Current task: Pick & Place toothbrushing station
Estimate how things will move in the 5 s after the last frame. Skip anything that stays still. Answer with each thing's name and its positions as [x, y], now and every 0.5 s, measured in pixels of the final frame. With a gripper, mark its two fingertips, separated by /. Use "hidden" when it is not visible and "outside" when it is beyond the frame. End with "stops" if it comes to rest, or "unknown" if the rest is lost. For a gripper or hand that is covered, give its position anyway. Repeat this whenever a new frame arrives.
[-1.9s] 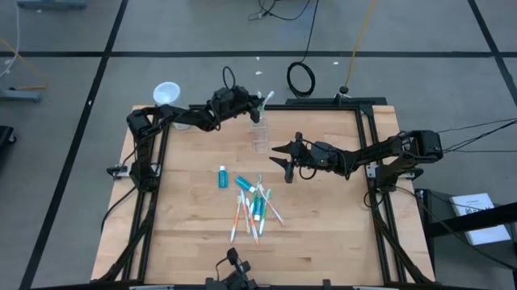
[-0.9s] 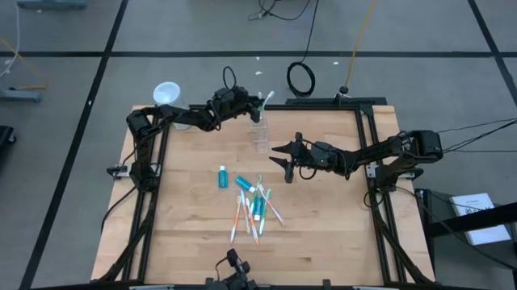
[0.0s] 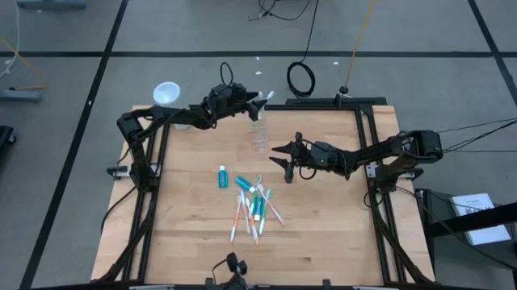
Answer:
green and white toothbrush: [259, 109] [256, 113] [253, 116] stops
orange and white toothbrush: [271, 205] [271, 205] [271, 205] [271, 205] [271, 205] [271, 205] [271, 205] [271, 205] [271, 204] [272, 202] [277, 197]
robot's left gripper: [259, 94]/[267, 101] [264, 96]/[271, 104] [270, 104]/[273, 113] [254, 122]/[258, 134] [251, 114]/[259, 126] [246, 98]/[255, 107] [236, 87]/[248, 98] [244, 119]/[252, 132] [251, 144]/[258, 158] [247, 134]/[255, 148] [245, 127]/[254, 141]
robot's right gripper: [269, 157]/[272, 149] [269, 156]/[272, 149] [269, 157]/[272, 149] [269, 157]/[272, 149] [269, 157]/[272, 149] [269, 157]/[272, 149] [269, 157]/[272, 150] [269, 164]/[270, 157] [272, 197]/[272, 189] [265, 215]/[265, 207] [274, 197]/[276, 189]

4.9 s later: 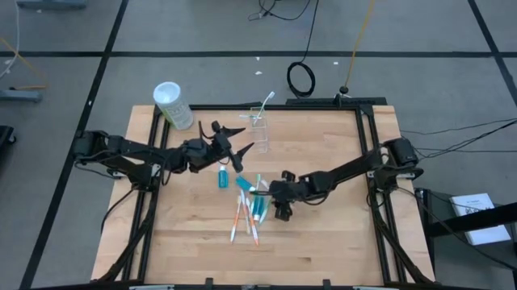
orange and white toothbrush: [276, 197] [280, 197] [278, 198] [274, 203] [283, 202] [291, 202] [300, 201] [303, 200] hidden hidden hidden
robot's right gripper: [271, 202]/[273, 195] [277, 189]/[279, 181] [274, 189]/[274, 182] [265, 197]/[266, 190] [264, 221]/[264, 214] [279, 216]/[280, 208] [294, 215]/[296, 208] [301, 210]/[304, 203] [302, 209]/[305, 202] [303, 203]/[303, 202] [285, 205]/[285, 205]

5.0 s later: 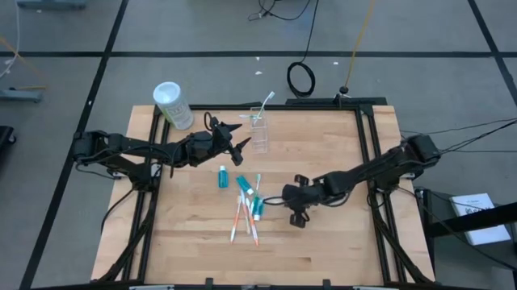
green and white toothbrush: hidden hidden [262, 215] [262, 214] [266, 208] [271, 179] [272, 158] [272, 150] stops
robot's left gripper: [242, 124]/[251, 137] [242, 124]/[251, 137] [242, 124]/[251, 137] [242, 124]/[251, 137] [242, 124]/[251, 137] [243, 125]/[251, 137] [261, 139]/[264, 154] [279, 143]/[280, 159] [280, 142]/[281, 158] [279, 139]/[280, 155] [279, 137]/[280, 154]
robot's right gripper: [285, 205]/[285, 205] [275, 210]/[275, 210] [266, 220]/[266, 211] [265, 220]/[265, 213] [268, 216]/[268, 216] [275, 178]/[275, 178] [273, 153]/[273, 153] [271, 154]/[271, 154] [272, 152]/[272, 152] stops

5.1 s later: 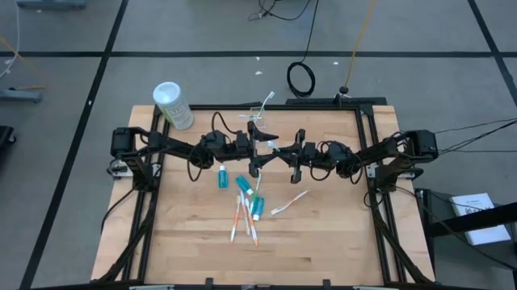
green and white toothbrush: [275, 148] [275, 148] [275, 148] [269, 134] [263, 120] [257, 101] [257, 101] [260, 106] stops
robot's left gripper: [279, 137]/[280, 154] [278, 136]/[279, 148] [278, 140]/[278, 145] [278, 142]/[278, 143] [265, 111]/[265, 111] [252, 84]/[253, 84] [261, 91]/[261, 91] [262, 96]/[263, 96] stops

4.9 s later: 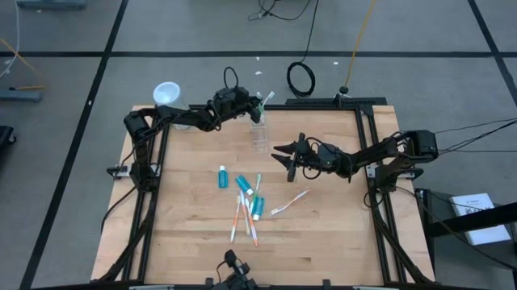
robot's left gripper: [261, 98]/[262, 99] [258, 95]/[263, 99] [252, 84]/[261, 91] [250, 94]/[259, 100] [254, 100]/[262, 106] [252, 91]/[260, 98] [250, 119]/[255, 129] [256, 171]/[261, 180] [251, 178]/[259, 185] stops
robot's right gripper: [272, 154]/[274, 148] [272, 154]/[274, 148] [272, 154]/[274, 148] [272, 154]/[274, 148] [272, 154]/[274, 148] [272, 154]/[274, 148] [271, 173]/[271, 167] [275, 191]/[273, 184] stops

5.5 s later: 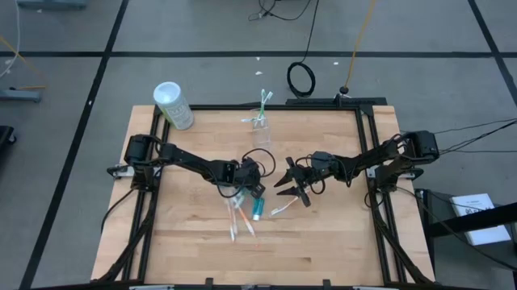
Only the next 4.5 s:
green and white toothbrush: [247, 192] [246, 189] [245, 184] [247, 185] [249, 185] hidden hidden hidden hidden [264, 155]
orange and white toothbrush: [245, 217] [240, 211] [238, 208] [238, 208] [238, 210] [238, 212] [239, 212] [239, 213] [236, 211] [234, 209]
robot's left gripper: [253, 181]/[255, 183] [256, 181]/[256, 181] [260, 170]/[260, 170] [259, 173]/[259, 173] [259, 176]/[259, 176] [253, 174]/[258, 181] [248, 183]/[252, 189] [246, 189]/[248, 192] [248, 185]/[248, 185] [257, 157]/[257, 157]
robot's right gripper: [276, 193]/[274, 187] [276, 194]/[274, 187] [276, 192]/[274, 185] [276, 192]/[274, 185] [276, 191]/[274, 185] [276, 191]/[274, 185] [276, 190]/[274, 184] [276, 190]/[274, 184] [278, 189]/[276, 183] [286, 184]/[285, 177]

